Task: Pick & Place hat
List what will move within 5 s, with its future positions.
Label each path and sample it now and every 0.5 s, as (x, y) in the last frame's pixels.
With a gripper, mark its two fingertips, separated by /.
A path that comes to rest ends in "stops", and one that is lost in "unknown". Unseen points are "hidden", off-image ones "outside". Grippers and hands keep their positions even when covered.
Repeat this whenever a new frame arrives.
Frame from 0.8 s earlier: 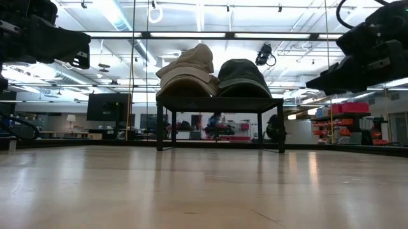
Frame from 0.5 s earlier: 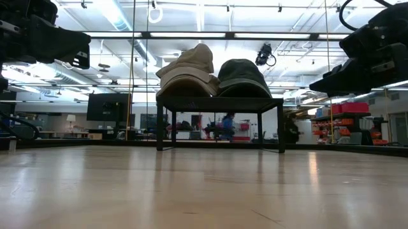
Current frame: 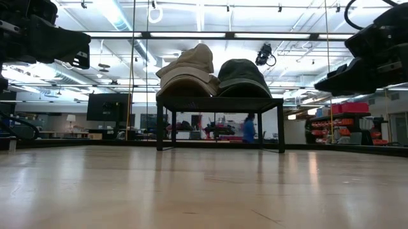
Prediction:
robot's right gripper: (317, 87)/(317, 87) (319, 84)/(319, 84) (319, 72)/(319, 72) (322, 63)/(322, 63) (323, 57)/(323, 57) stops

